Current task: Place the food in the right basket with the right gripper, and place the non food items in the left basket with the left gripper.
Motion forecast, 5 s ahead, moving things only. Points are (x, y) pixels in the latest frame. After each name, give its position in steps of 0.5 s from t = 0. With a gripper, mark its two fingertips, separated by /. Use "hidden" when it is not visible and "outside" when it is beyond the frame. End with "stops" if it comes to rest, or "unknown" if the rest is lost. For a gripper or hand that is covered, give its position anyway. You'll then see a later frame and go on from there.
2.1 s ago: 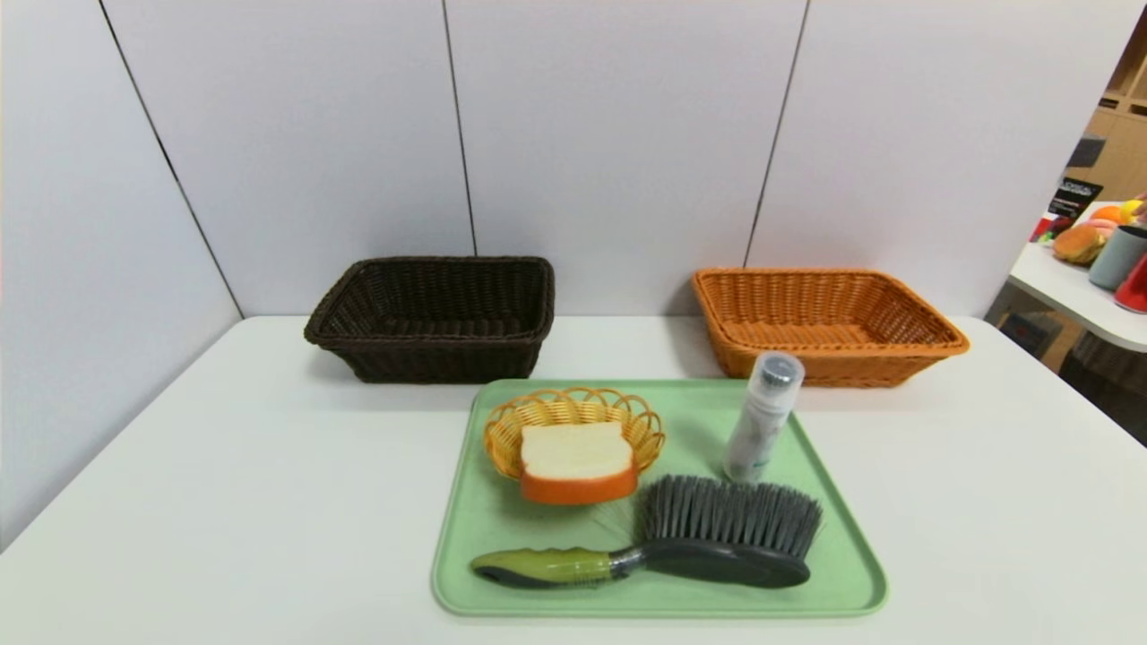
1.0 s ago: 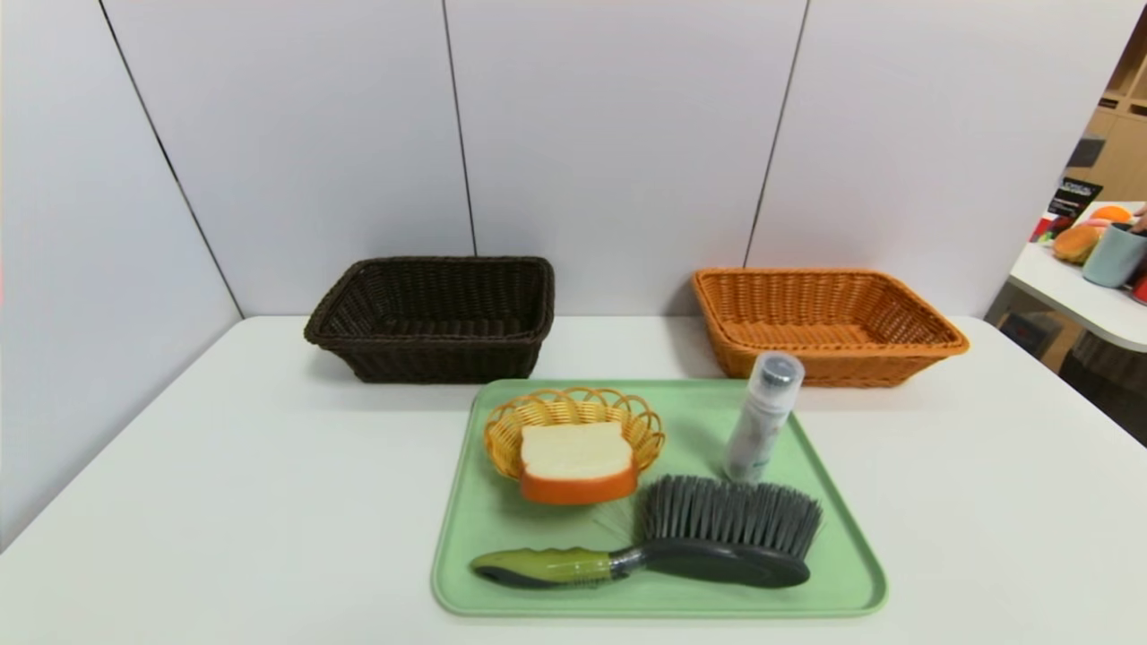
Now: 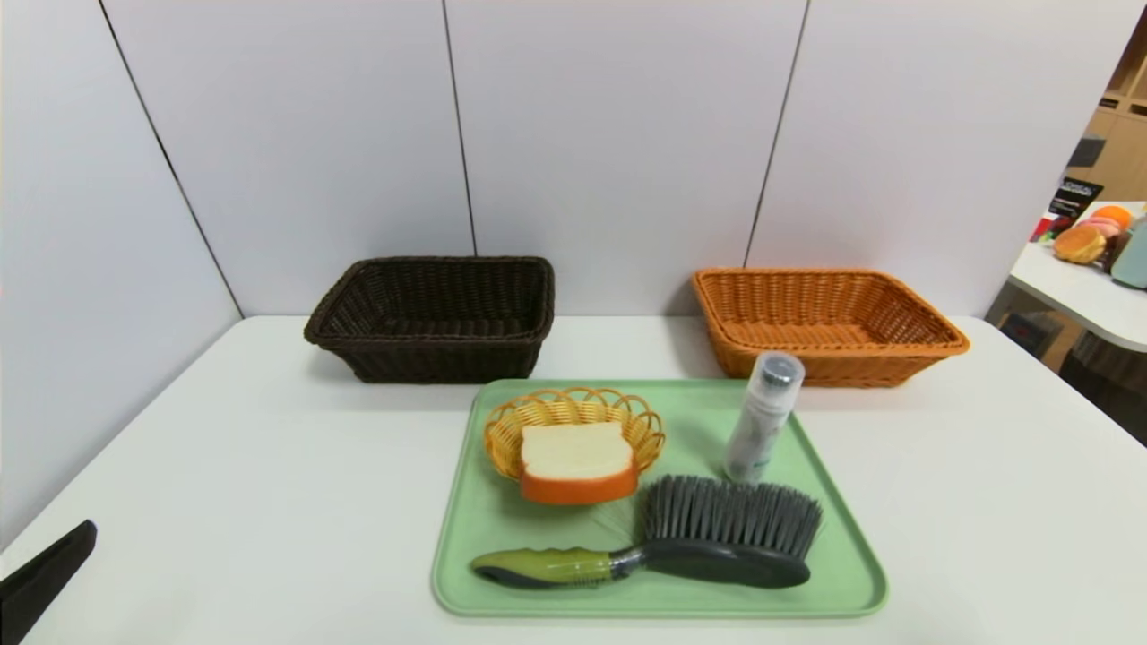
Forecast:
robot's left gripper: outside/(100, 528) (123, 397)/(227, 452) (217, 390)/(305, 438) (274, 406)/(353, 456) (302, 399)/(379, 446) (315, 389)/(390, 433) (320, 379)/(396, 416) stops
robot's right gripper: outside (1031, 524)/(1086, 453) (866, 463)/(928, 412) (793, 475)/(858, 425) (764, 448)/(830, 408) (735, 432)/(802, 403) (722, 425)/(789, 399) (716, 434)/(783, 409) (712, 435)/(779, 409) (732, 427)/(759, 416) (733, 421)/(752, 414)

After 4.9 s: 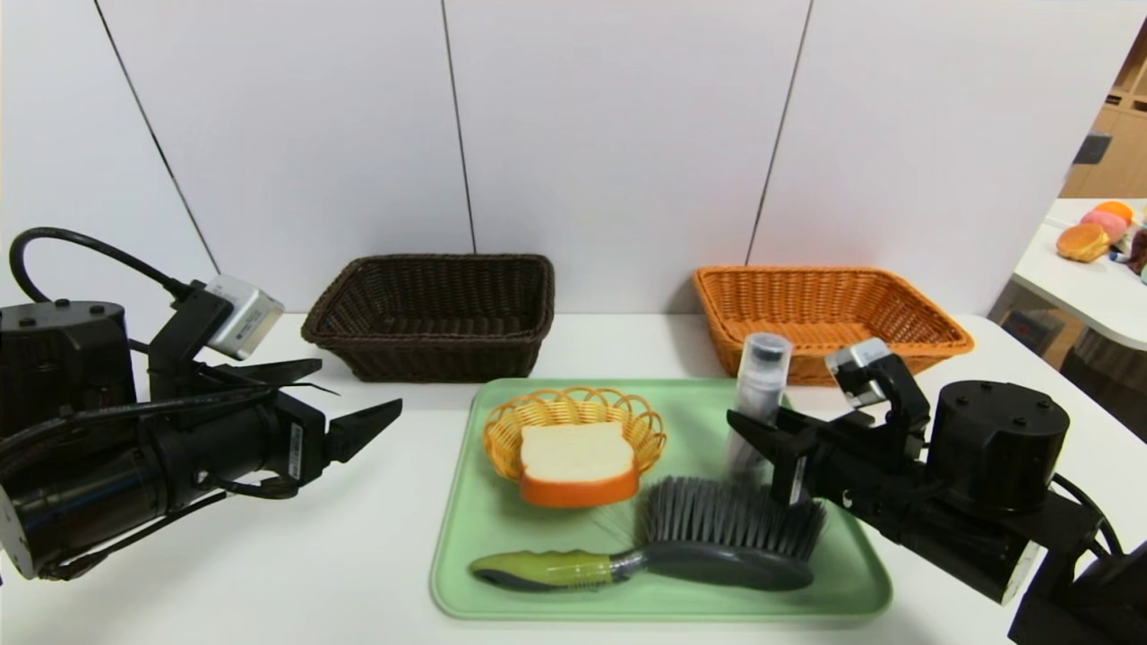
small white bottle with clear cap: (756, 405) (752, 389) (745, 302) (706, 207) (617, 161) (544, 159) (518, 192) (502, 232) (494, 260) (497, 269) (505, 291)
robot's left gripper: (320, 377)/(397, 411) (317, 377)/(394, 410) (313, 382)/(392, 416) (314, 382)/(394, 416) (307, 382)/(388, 413) (299, 377)/(383, 406) (292, 378)/(378, 406) (292, 380)/(377, 409) stops
robot's right gripper: (735, 419)/(753, 412) (732, 411)/(752, 403) (720, 317)/(743, 309) (682, 220)/(706, 214) (588, 173)/(612, 171) (523, 166)/(546, 166) (498, 217)/(519, 216) (476, 246)/(497, 244) (479, 265)/(499, 263) (483, 275)/(502, 272) (481, 274)/(518, 269)

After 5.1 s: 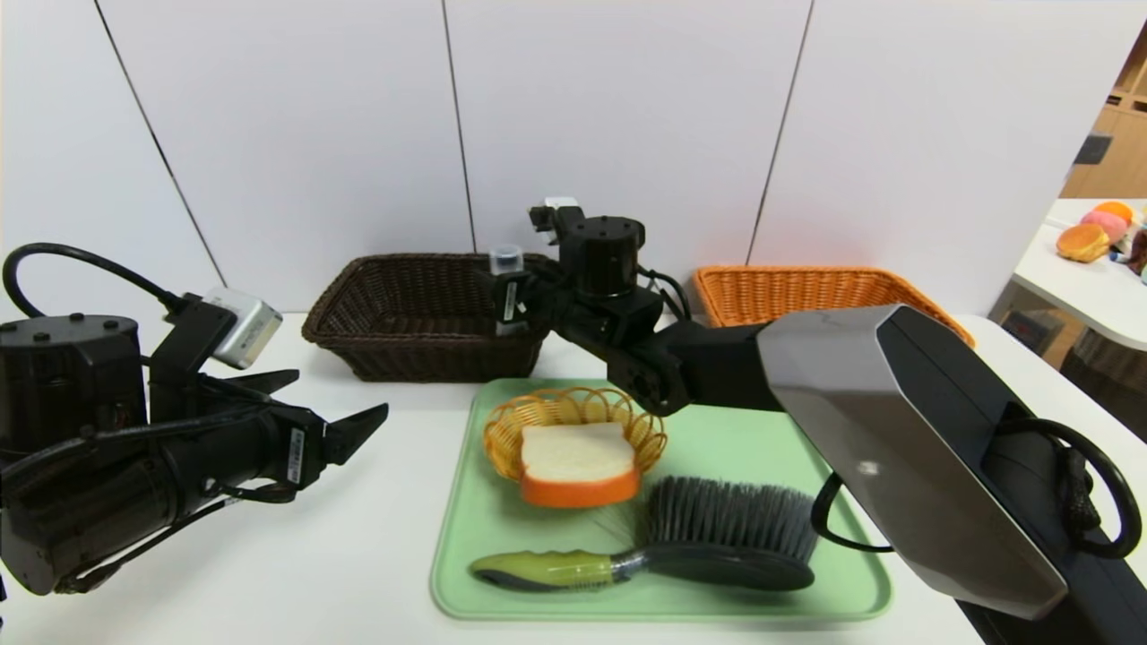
robot's left gripper: (299, 387)/(383, 416) (300, 378)/(384, 407) (318, 367)/(401, 404) (317, 335)/(407, 364) (254, 358)/(354, 379) (215, 396)/(319, 421) (210, 397)/(314, 421) (209, 401)/(313, 426) stops
robot's right gripper: (479, 275)/(522, 269) (473, 263)/(532, 256) (489, 177)/(566, 174) (586, 132)/(676, 136) (715, 182)/(813, 236) (745, 329)/(853, 385) (709, 373)/(812, 471) (613, 393)/(689, 516) (582, 415)/(648, 538) (568, 403)/(621, 527) (561, 424)/(613, 547)

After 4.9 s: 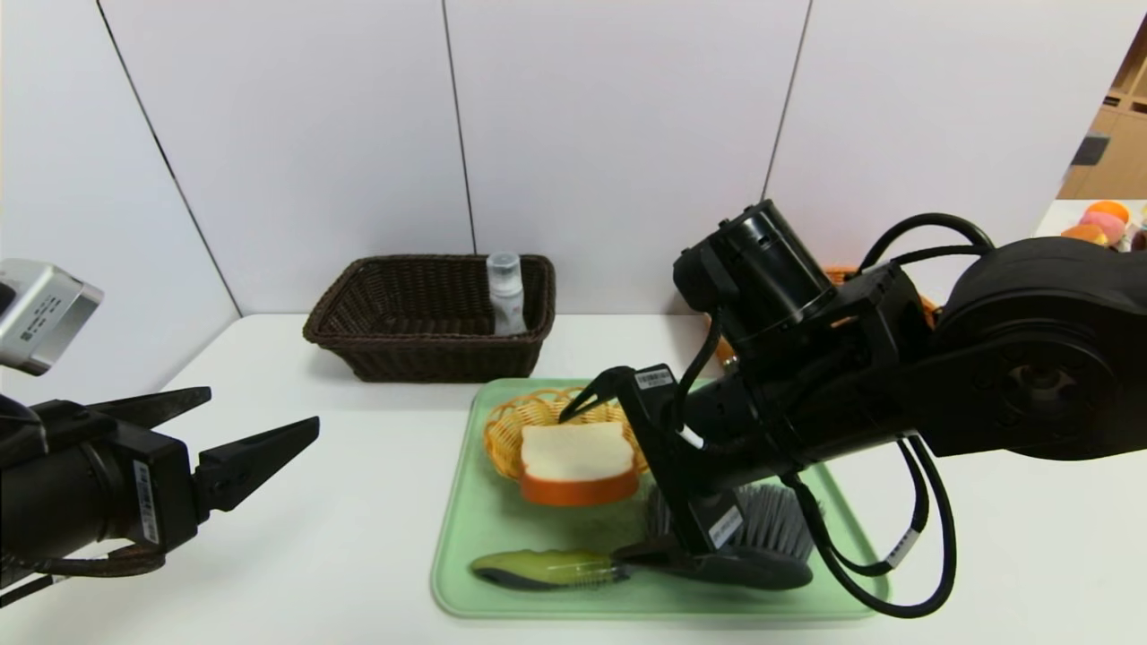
robot's right gripper: (562, 426)/(616, 549) (554, 425)/(604, 543) (556, 423)/(604, 539) (550, 414)/(595, 527) (553, 399)/(594, 509) (556, 380)/(593, 489) (558, 370)/(596, 480) (563, 378)/(601, 488) (567, 404)/(609, 513) (572, 420)/(607, 509) (588, 459)/(590, 466)

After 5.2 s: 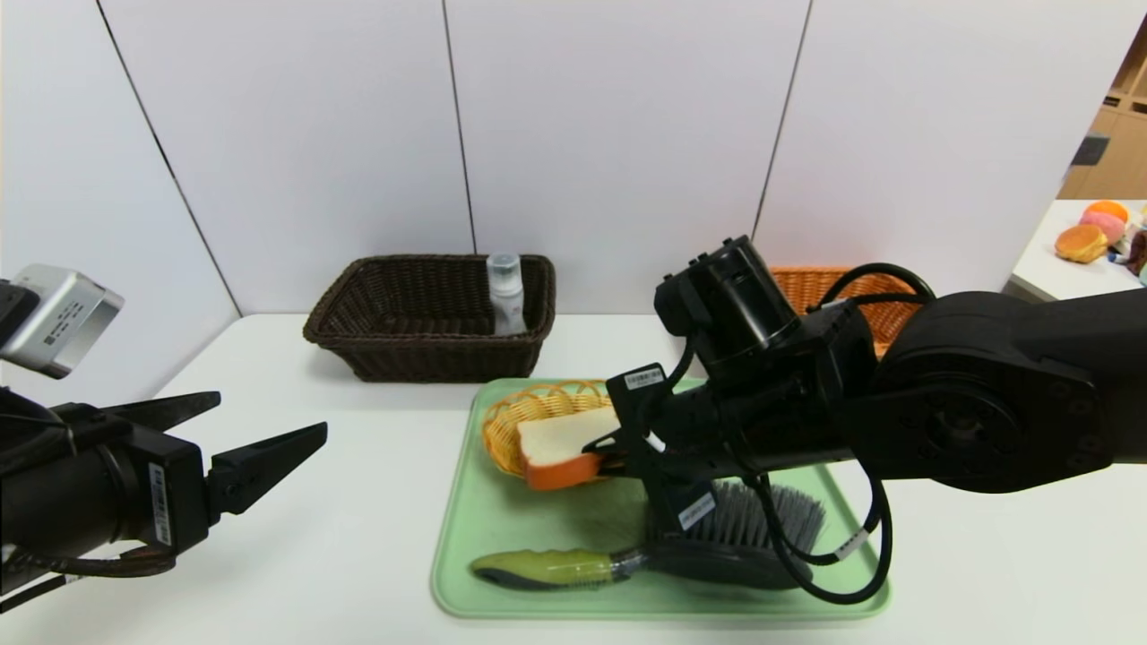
slice of bread: (575, 448) (577, 442) (608, 407) (660, 330) (782, 225) (816, 235) (817, 271) (822, 297) (817, 307) (806, 325) (806, 331)
robot's right gripper: (589, 459)/(591, 465) (593, 446)/(596, 453) (624, 430)/(628, 436) (698, 341)/(702, 349) (828, 207)/(830, 214) (840, 243)/(841, 249) (836, 270)/(837, 275) (835, 295)/(836, 299) (829, 293)/(830, 300) (822, 273)/(833, 322) (826, 240)/(839, 309)

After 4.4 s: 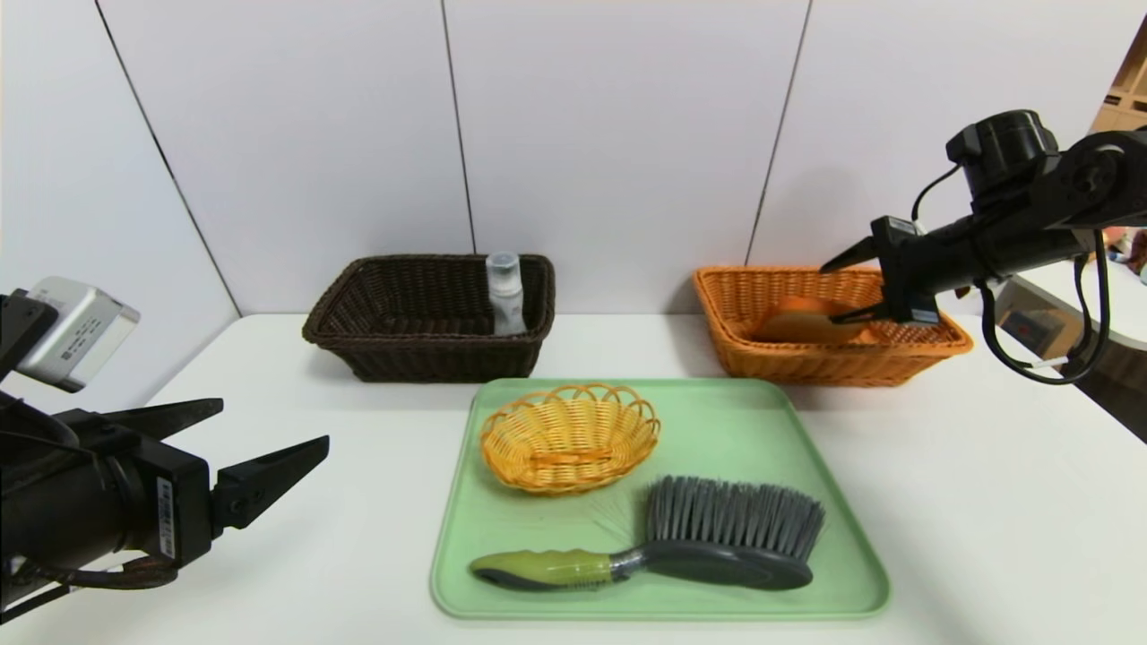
robot's left gripper: (220, 417)/(322, 450) (219, 413)/(321, 445) (205, 394)/(310, 433) (178, 368)/(288, 412) (157, 381)/(266, 431) (183, 398)/(285, 459) (250, 460)/(323, 569) (340, 507)/outside (407, 492)/(450, 629) (478, 449)/(526, 555) (514, 498)/(560, 622)
robot's right gripper: (823, 276)/(833, 318) (823, 255)/(837, 320) (837, 175)/(853, 263) (857, 169)/(921, 253) (861, 254)/(963, 260) (882, 272)/(984, 256) (934, 315)/(1036, 280) (959, 312)/(1061, 274) (960, 370)/(1061, 317) (1022, 418)/(1137, 378) (1036, 406)/outside

